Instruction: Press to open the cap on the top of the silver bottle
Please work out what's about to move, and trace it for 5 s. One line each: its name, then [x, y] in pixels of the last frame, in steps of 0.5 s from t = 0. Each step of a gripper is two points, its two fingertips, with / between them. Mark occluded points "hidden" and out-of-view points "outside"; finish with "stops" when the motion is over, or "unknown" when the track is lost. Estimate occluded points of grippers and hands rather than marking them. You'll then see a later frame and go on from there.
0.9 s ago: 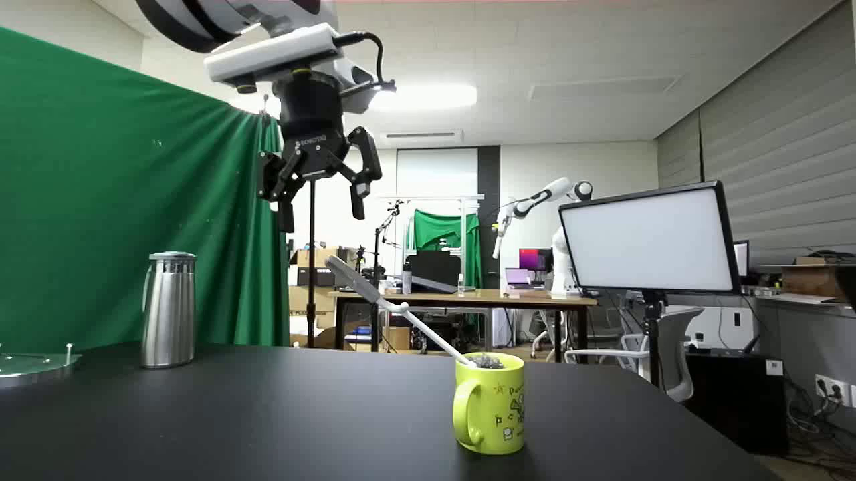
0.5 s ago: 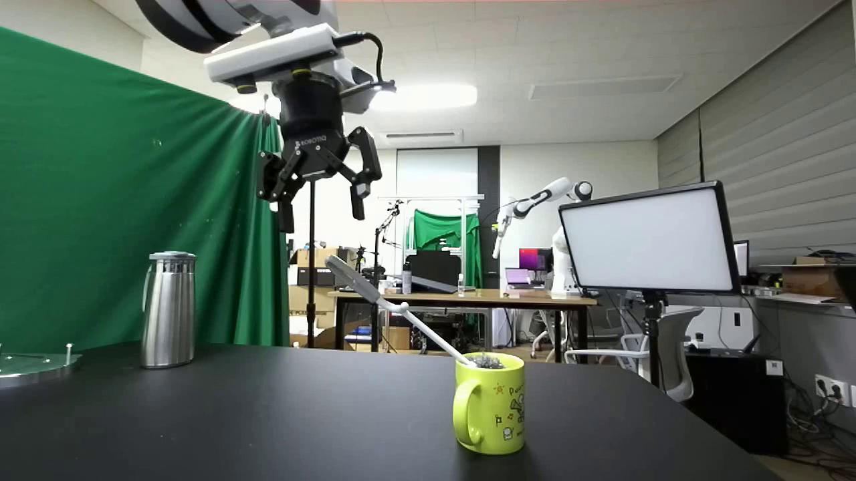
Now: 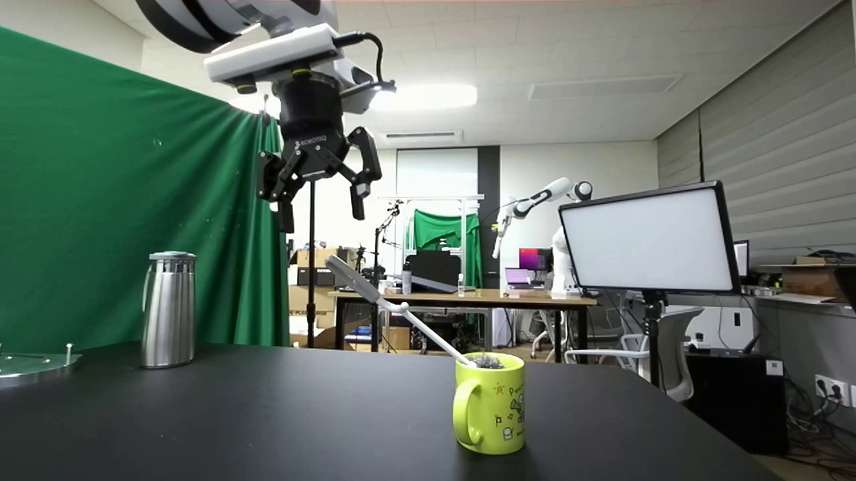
gripper: [358, 222]/[293, 234] [351, 204]/[292, 215] [321, 204]/[292, 208] [303, 214]/[293, 215] [300, 214]/[294, 214] [249, 210]/[248, 210] [203, 220]/[203, 220] [174, 244]/[173, 244] stops

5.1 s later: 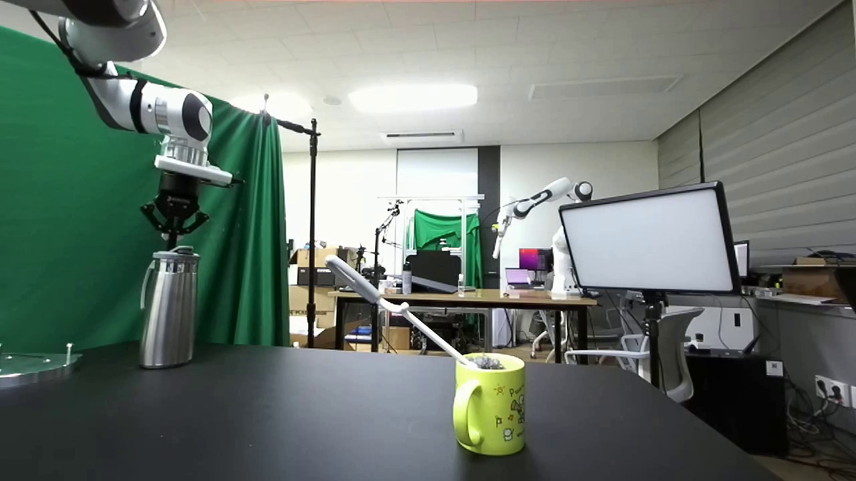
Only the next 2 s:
gripper: [172, 251]/[171, 251] [166, 252]/[166, 252] [180, 237]/[179, 237] [208, 205]/[188, 203] [240, 188]/[198, 186]

